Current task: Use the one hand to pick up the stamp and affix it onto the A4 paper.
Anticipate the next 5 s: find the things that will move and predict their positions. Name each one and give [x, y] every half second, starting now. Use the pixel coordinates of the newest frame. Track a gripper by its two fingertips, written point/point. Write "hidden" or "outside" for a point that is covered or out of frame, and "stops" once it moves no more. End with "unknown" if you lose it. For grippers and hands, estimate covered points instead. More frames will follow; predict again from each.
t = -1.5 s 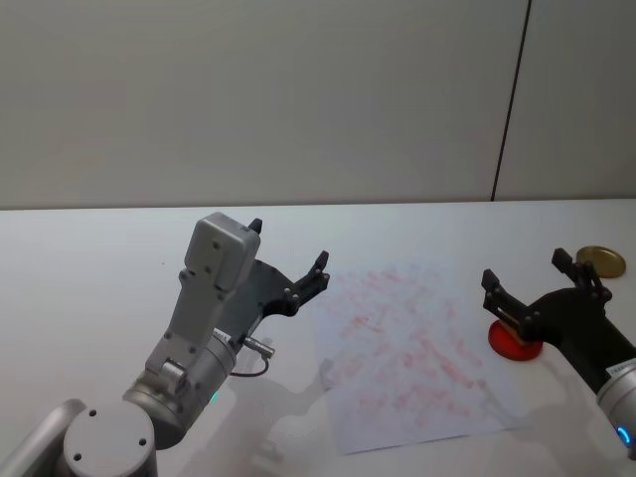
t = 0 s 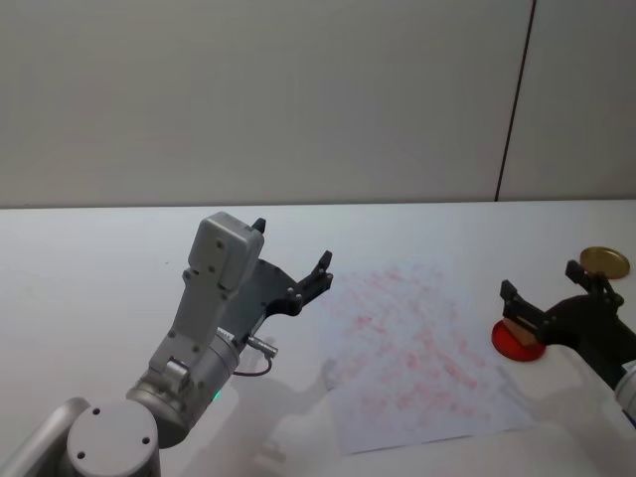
wooden block stamp: [522, 323] [522, 323] [522, 323] [522, 323] [522, 323] [509, 314] [461, 302] [425, 326] [413, 352] [409, 371] [410, 374]
robot's right gripper: [502, 290]/[563, 270] [501, 307]/[558, 287] [495, 322]/[550, 302] [494, 327]/[542, 311] [503, 324]/[525, 317] [500, 315]/[513, 311] [454, 306]/[466, 300] [410, 331]/[422, 323] [399, 358]/[410, 350] [400, 376]/[411, 368] [400, 380]/[411, 372]

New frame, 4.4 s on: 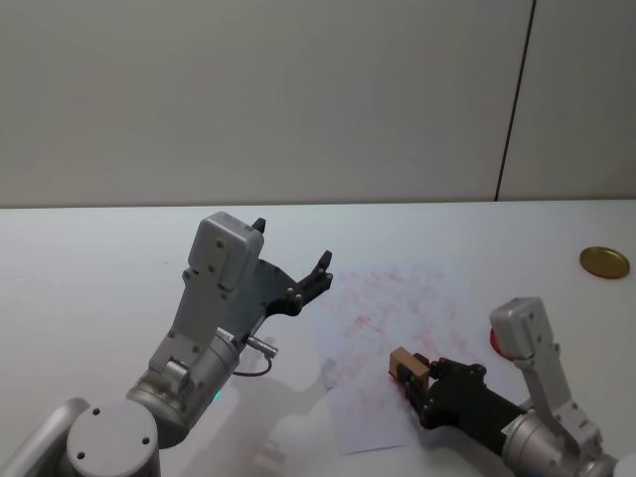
wooden block stamp: [408, 370] [409, 375] [411, 372] [447, 320] [484, 290] [509, 300] [517, 309] [519, 318] [520, 324] stops
robot's right gripper: [399, 373]/[410, 365] [400, 379]/[411, 371] [403, 375]/[413, 367] [429, 313]/[441, 306] [477, 292]/[490, 286] [503, 303]/[515, 298] [510, 311]/[522, 306] [507, 322]/[520, 317] [496, 329]/[529, 316] [482, 305]/[535, 282] [474, 280]/[530, 254]

